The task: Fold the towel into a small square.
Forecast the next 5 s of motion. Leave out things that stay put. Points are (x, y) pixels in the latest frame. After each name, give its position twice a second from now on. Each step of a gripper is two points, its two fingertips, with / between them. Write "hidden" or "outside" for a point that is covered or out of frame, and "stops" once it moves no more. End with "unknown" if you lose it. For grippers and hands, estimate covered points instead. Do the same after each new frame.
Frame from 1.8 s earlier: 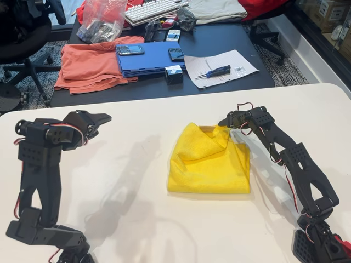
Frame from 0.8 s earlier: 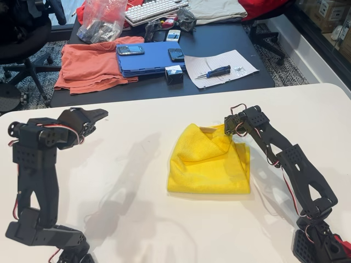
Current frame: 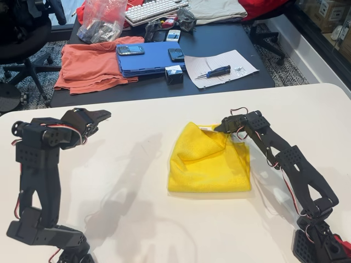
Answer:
yellow towel: (210, 161) (210, 161) (210, 161) (211, 162) (211, 168) (211, 179) (212, 178) (212, 177) (213, 176) stops
right gripper: (214, 129)/(218, 131) (222, 133)/(226, 136) (223, 128)/(226, 131) (223, 123)/(226, 126) (230, 139)/(232, 142) (242, 172)/(244, 174) (245, 152)/(248, 154) (247, 148)/(250, 150) (248, 144)/(251, 147) (248, 143)/(254, 146) (248, 143)/(260, 150)

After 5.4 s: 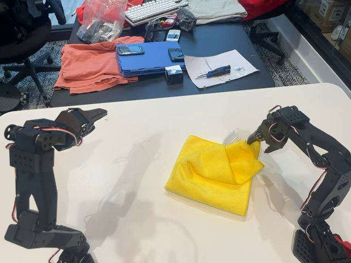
right gripper: (248, 143)/(265, 152) (231, 144)/(249, 152) (217, 146)/(234, 152) (213, 147)/(224, 151) (213, 142)/(217, 144) (198, 129)/(207, 133) (185, 123)/(205, 131) (187, 129)/(209, 133) (203, 131)/(229, 138) (209, 134)/(226, 140) (211, 138)/(216, 140)

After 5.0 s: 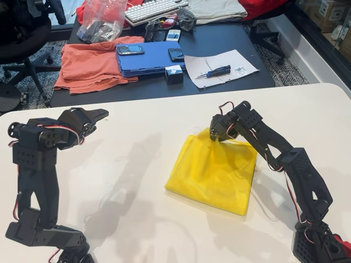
right gripper: (211, 138)/(216, 140) (210, 131)/(221, 137) (212, 124)/(230, 136) (199, 146)/(202, 149) (218, 135)/(222, 138) (217, 116)/(220, 120) (224, 138)/(228, 141) (224, 135)/(228, 137) (222, 127)/(225, 130) (219, 116)/(222, 120) (217, 105)/(218, 110)

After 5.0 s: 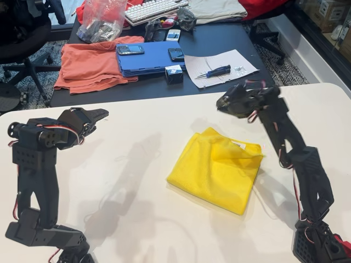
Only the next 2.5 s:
left gripper: (109, 113)/(97, 121) (109, 113)/(97, 121) (109, 113)/(97, 121) (108, 113)/(97, 121) (96, 81)/(90, 94) (71, 47)/(75, 64)
right gripper: (217, 105)/(218, 110) (222, 111)/(224, 115) (227, 116)/(229, 121) (237, 107)/(242, 113) (241, 85)/(249, 91) (232, 84)/(238, 90)

